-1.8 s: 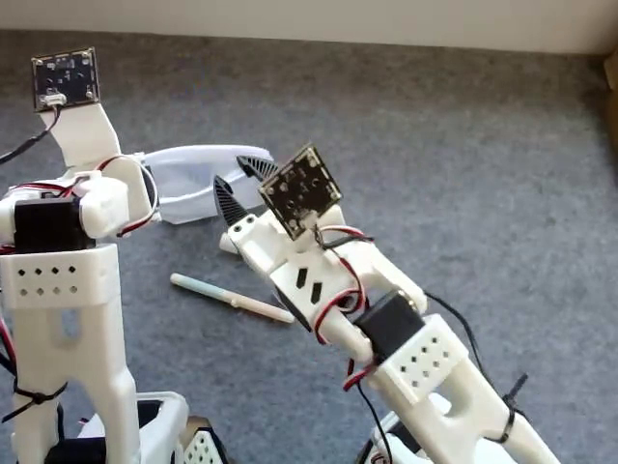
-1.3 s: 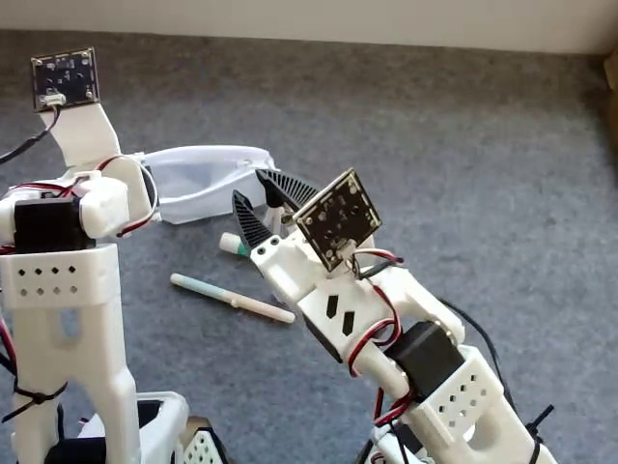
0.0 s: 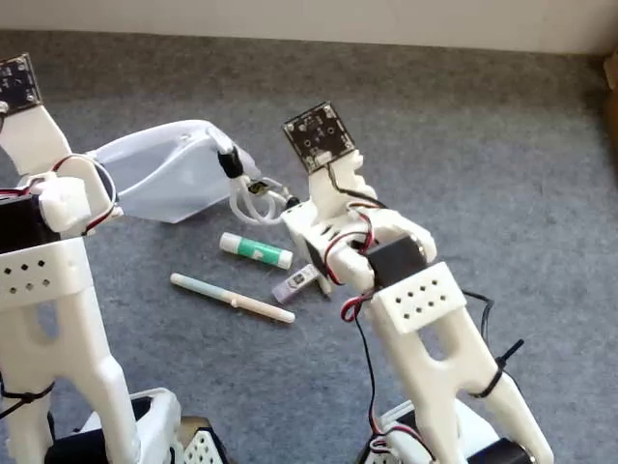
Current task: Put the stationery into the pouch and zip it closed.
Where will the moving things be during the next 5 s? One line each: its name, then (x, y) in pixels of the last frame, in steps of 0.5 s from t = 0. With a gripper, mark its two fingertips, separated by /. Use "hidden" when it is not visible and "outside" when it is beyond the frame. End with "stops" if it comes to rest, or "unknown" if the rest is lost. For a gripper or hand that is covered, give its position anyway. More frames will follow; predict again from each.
beige pen with tan tip: (307, 242) (307, 242) (307, 242) (307, 242) (306, 242) (312, 245) (323, 238) (326, 219) (329, 215) (307, 219) (284, 224)
light purple eraser: (296, 283) (296, 283) (296, 283) (296, 283) (296, 284) (300, 286) (307, 285) (311, 287) (311, 287) hidden hidden
left gripper: (95, 188)/(102, 185) (85, 188)/(93, 185) (82, 188)/(90, 185) (82, 188)/(90, 185) (82, 188)/(90, 185) (82, 188)/(90, 185) (82, 188)/(90, 185) (89, 187)/(97, 184) (99, 187)/(107, 184) (104, 188)/(112, 185) (108, 189)/(116, 186)
right gripper: (291, 200)/(317, 193) (291, 209)/(317, 201) (289, 215)/(314, 206) (287, 218)/(311, 207) (289, 218)/(306, 211) (296, 220)/(309, 214) (308, 207)/(322, 203) (312, 189)/(325, 186) (314, 183)/(327, 179) (290, 200)/(307, 191) (266, 218)/(286, 203)

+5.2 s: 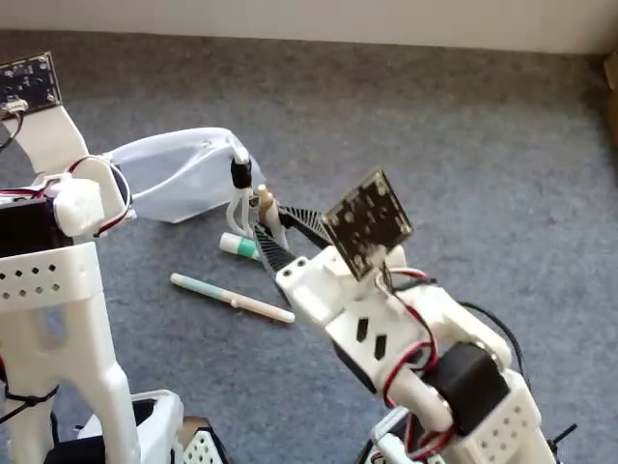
translucent white zipper pouch: (183, 175) (197, 181) (209, 187) (209, 187) (209, 187) (210, 188) (210, 188) (207, 187) (202, 185) (185, 178) (182, 176)
beige pen with tan tip: (275, 226) (263, 217) (252, 206) (240, 183) (224, 159) (228, 160) (233, 167) hidden hidden hidden hidden
left gripper: (110, 189)/(118, 187) (128, 190)/(136, 189) (144, 191)/(152, 190) (144, 192)/(152, 191) (144, 193)/(152, 192) (145, 193)/(153, 192) (145, 193)/(153, 192) (140, 193)/(148, 192) (133, 192)/(141, 191) (115, 191)/(123, 188) (111, 190)/(119, 188)
right gripper: (256, 225)/(278, 208) (250, 212)/(279, 195) (244, 198)/(279, 181) (230, 180)/(266, 164) (209, 150)/(238, 136) (212, 149)/(238, 136) (215, 156)/(243, 139) (222, 170)/(250, 148) (230, 192)/(256, 168) (253, 230)/(281, 213) (276, 243)/(303, 235)

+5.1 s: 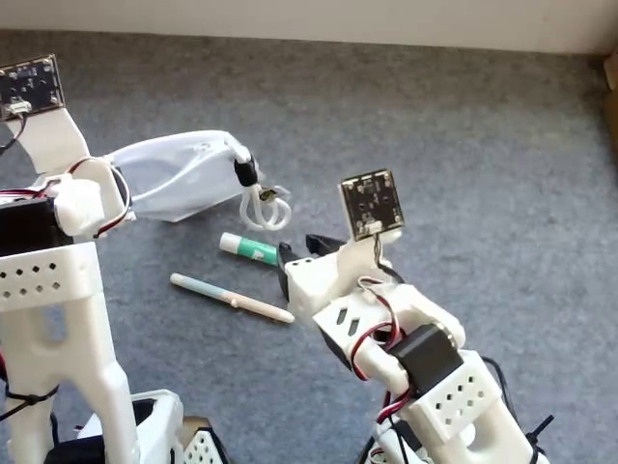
right gripper: (281, 245)/(307, 238) (287, 276)/(319, 270) (287, 276)/(319, 274) (288, 276)/(319, 279) (286, 274)/(318, 282) (288, 276)/(319, 287) (293, 275)/(322, 288) (299, 275)/(324, 288) (300, 276)/(325, 287) (303, 279)/(325, 286) (302, 272)/(324, 278)

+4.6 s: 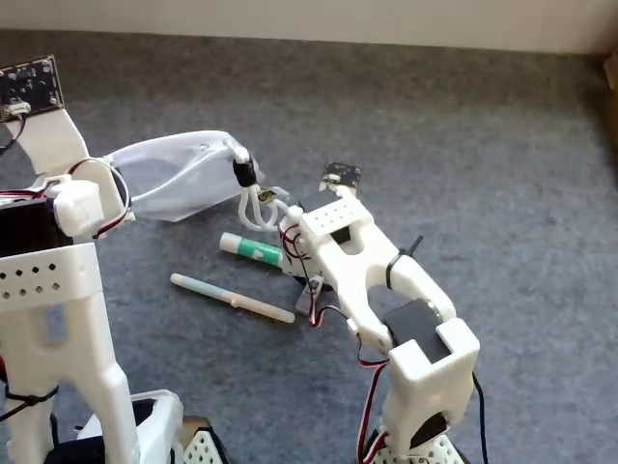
light purple eraser: (311, 291) (310, 283) (309, 276) (309, 268) (305, 256) (299, 241) (279, 225) (249, 208) (241, 178) (216, 136) (188, 108)
right gripper: (304, 279)/(325, 286) (302, 270)/(324, 276) (300, 262)/(323, 267) (297, 256)/(322, 259) (288, 254)/(317, 251) (284, 242)/(312, 239) (264, 229)/(292, 221) (233, 214)/(262, 200) (222, 182)/(255, 171) (197, 139)/(231, 127) (170, 110)/(203, 96)

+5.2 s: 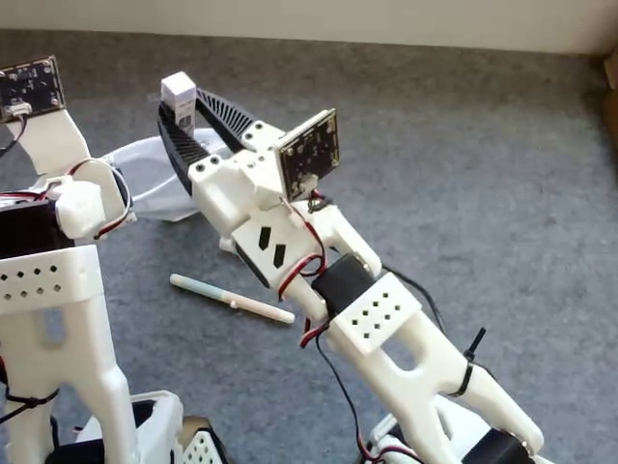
light purple eraser: (180, 103) (177, 122) (174, 141) (172, 160) hidden hidden hidden hidden hidden hidden hidden
left gripper: (111, 191)/(119, 188) (112, 192)/(120, 189) (114, 192)/(121, 189) (115, 192)/(123, 189) (119, 191)/(126, 189) (123, 190)/(130, 188) (123, 190)/(130, 188) (121, 190)/(128, 188) (96, 188)/(103, 186) stops
right gripper: (161, 104)/(195, 90) (159, 124)/(189, 107) (157, 143)/(183, 125) (155, 162)/(178, 142) (172, 174)/(196, 147) (188, 186)/(215, 153) (210, 212)/(235, 181) (239, 224)/(267, 202) (247, 266)/(272, 246) (245, 303)/(263, 281) (247, 313)/(261, 292)

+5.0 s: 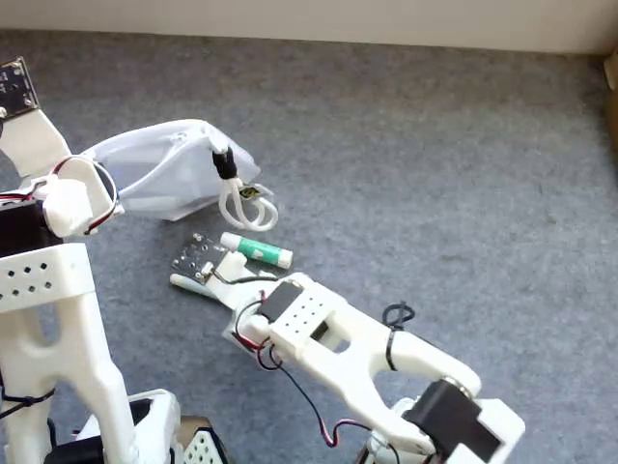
pastel blue and pink pen: (233, 299) (243, 304) (254, 309) (260, 312) (266, 315) (271, 317) hidden hidden hidden hidden hidden
left gripper: (96, 188)/(103, 186) (96, 188)/(103, 186) (96, 188)/(103, 186) (96, 188)/(103, 186) (96, 188)/(103, 186) (95, 188)/(103, 186) (93, 188)/(100, 186) (93, 188)/(100, 186) (93, 188)/(100, 186) (98, 188)/(106, 185) (111, 188)/(119, 185)
right gripper: (247, 313)/(261, 292) (260, 319)/(271, 303) (273, 325)/(281, 314) (275, 326)/(283, 315) (277, 327)/(284, 315) (272, 325)/(281, 312) (242, 314)/(255, 296) (245, 318)/(255, 302) (245, 318)/(254, 304) (241, 309)/(250, 296) (232, 296)/(245, 281)

